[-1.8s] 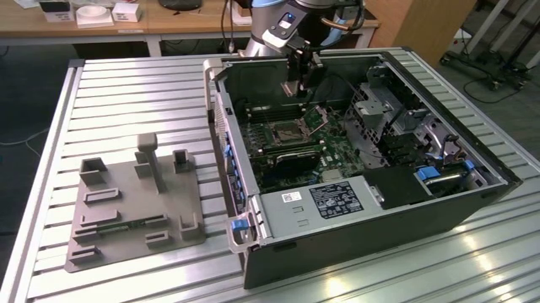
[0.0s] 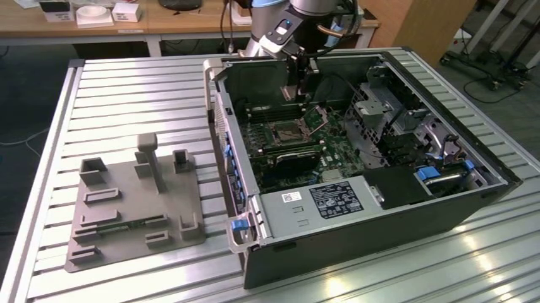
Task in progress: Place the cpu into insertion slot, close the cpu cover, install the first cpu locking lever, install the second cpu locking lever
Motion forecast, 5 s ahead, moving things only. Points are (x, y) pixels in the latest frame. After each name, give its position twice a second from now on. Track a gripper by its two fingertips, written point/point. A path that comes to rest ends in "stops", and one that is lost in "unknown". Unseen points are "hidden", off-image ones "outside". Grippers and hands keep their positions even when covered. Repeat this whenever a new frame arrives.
cpu chip: (294, 92) (294, 95) (294, 98) (294, 101) (293, 104) (293, 107) (293, 109) (293, 111) (293, 112) stops
gripper: (300, 106)/(293, 92) (299, 109)/(292, 95) (299, 112)/(293, 98) (300, 115)/(293, 101) (300, 118)/(293, 104) (299, 121)/(292, 107) (299, 122)/(291, 108) (298, 124)/(291, 111) stops

